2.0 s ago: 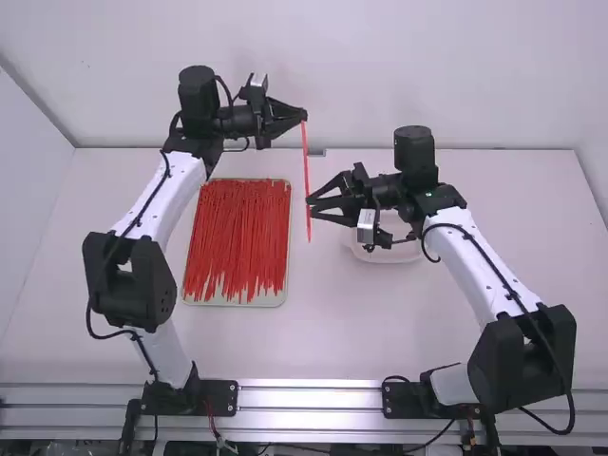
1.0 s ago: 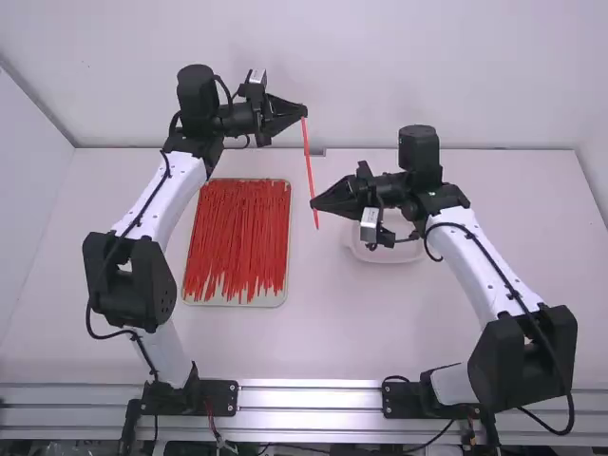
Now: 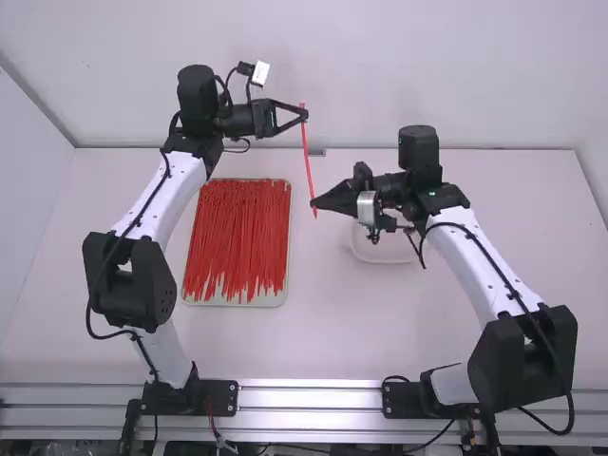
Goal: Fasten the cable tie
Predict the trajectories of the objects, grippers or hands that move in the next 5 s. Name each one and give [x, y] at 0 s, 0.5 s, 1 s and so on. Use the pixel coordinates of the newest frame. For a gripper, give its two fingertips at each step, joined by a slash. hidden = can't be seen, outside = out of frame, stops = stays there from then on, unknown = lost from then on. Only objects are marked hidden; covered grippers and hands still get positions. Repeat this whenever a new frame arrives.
red cable tie: [307, 161] [310, 163] [311, 159] [313, 160] [309, 159] [308, 156] [307, 149] [305, 149] [301, 152] stops
robot's left gripper: [307, 113]/[307, 113] [314, 128]/[314, 128] [316, 129]/[316, 129] [316, 128]/[316, 128] [316, 128]/[316, 128] [317, 133]/[317, 133] [312, 125]/[312, 125] [306, 120]/[306, 120] [303, 130]/[303, 130] stops
robot's right gripper: [311, 206]/[311, 206] [311, 203]/[311, 203] [311, 196]/[311, 196] [319, 198]/[319, 198] [307, 200]/[307, 200] [302, 189]/[302, 189] [306, 166]/[306, 166] [304, 171]/[304, 171] [299, 169]/[299, 169] [295, 168]/[295, 168] [294, 166]/[294, 166]

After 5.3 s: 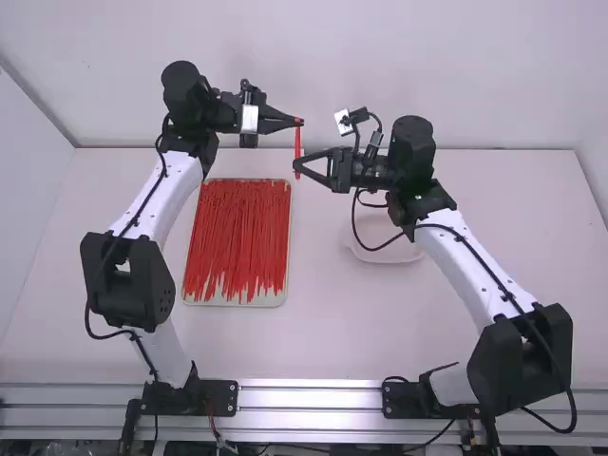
red cable tie: [297, 149] [299, 149] [301, 149] [303, 148] [304, 148] [304, 148] [307, 146] [311, 144] [313, 143] stops
robot's left gripper: [303, 123]/[303, 123] [307, 125]/[307, 125] [307, 126]/[307, 126] [309, 123]/[309, 123] [311, 125]/[311, 125] [310, 126]/[310, 126] [311, 128]/[311, 128] [316, 131]/[316, 131] [318, 133]/[318, 133] [325, 134]/[325, 134] [324, 134]/[324, 134]
robot's right gripper: [294, 165]/[294, 165] [295, 164]/[295, 164] [301, 159]/[301, 159] [299, 160]/[299, 160] [300, 159]/[300, 159] [300, 158]/[300, 158] [306, 152]/[306, 152] [308, 147]/[308, 147] [312, 142]/[312, 142] [318, 138]/[318, 138] [325, 135]/[327, 134]

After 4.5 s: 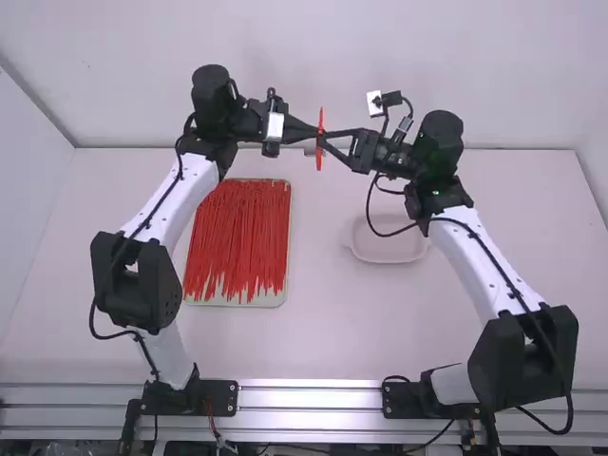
red cable tie: [320, 140] [316, 141] [316, 146] [320, 149] [324, 152] [328, 155] [328, 155] [330, 156] [336, 156] [345, 155] [346, 156]
robot's left gripper: [325, 134]/[325, 134] [324, 134]/[324, 134] [323, 141]/[323, 141] [330, 148]/[330, 148] [331, 149]/[331, 149] [333, 150]/[333, 150] [334, 150]/[334, 150] [334, 153]/[334, 153] [337, 168]/[337, 168] [338, 185]/[338, 185] [337, 191]/[337, 191]
robot's right gripper: [318, 138]/[318, 138] [325, 135]/[327, 134] [331, 130]/[335, 131] [331, 127]/[335, 129] [330, 127]/[332, 129] [329, 130]/[330, 131] [329, 132]/[329, 132] [329, 132]/[329, 132] [343, 122]/[343, 122] [360, 113]/[360, 113] [361, 110]/[361, 111]

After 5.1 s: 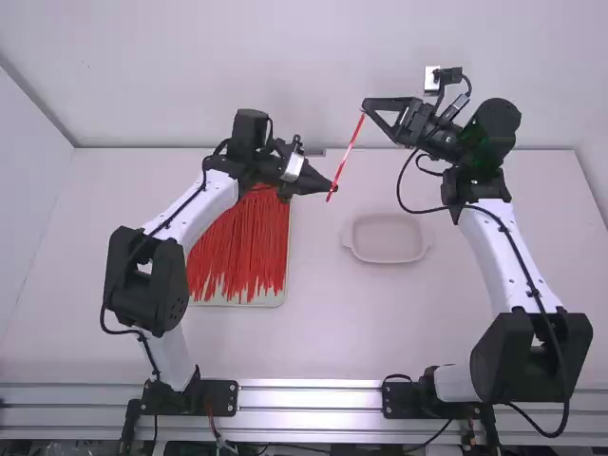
red cable tie: [346, 157] [340, 137] [334, 118] [338, 118] [345, 123] [368, 143] [382, 160] [388, 178] [390, 199] [383, 211] [379, 221]
robot's left gripper: [337, 190]/[337, 190] [330, 155]/[330, 155] [331, 150]/[331, 150] [336, 155]/[336, 155] [340, 134]/[335, 166] [328, 135]/[331, 164] [313, 166]/[321, 185] [305, 181]/[317, 198] [302, 188]/[315, 205] [300, 194]/[314, 209] [300, 194]/[314, 209]
robot's right gripper: [363, 105]/[365, 108] [344, 127]/[351, 135] [330, 137]/[335, 139] [328, 139]/[330, 139] [328, 141]/[328, 141] [360, 157]/[360, 157] [376, 179]/[376, 179] [378, 195]/[378, 195] [382, 211]/[382, 211] [376, 225]/[376, 225] [369, 221]/[381, 224]

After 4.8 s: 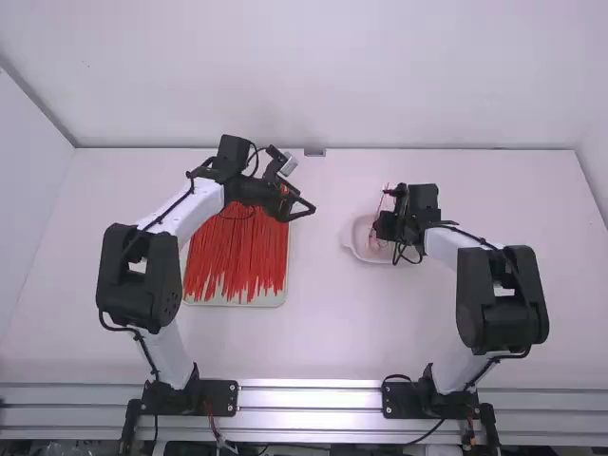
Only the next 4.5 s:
red cable tie: [378, 219] [381, 224] [384, 229] [388, 235] stops
robot's left gripper: [300, 194]/[314, 209] [298, 197]/[313, 210] [283, 188]/[299, 197] [261, 179]/[278, 185] [246, 176]/[262, 181] [223, 194]/[231, 195] [203, 234]/[203, 234] [203, 264]/[203, 264] [203, 271]/[203, 271] [199, 263]/[199, 263]
robot's right gripper: [373, 223]/[376, 224] [361, 225]/[390, 234] [367, 221]/[397, 230] [383, 218]/[411, 220] [409, 239]/[429, 239] [418, 276]/[424, 276] [423, 278]/[423, 278] [429, 266]/[429, 266] [435, 260]/[435, 260] [435, 260]/[435, 260]

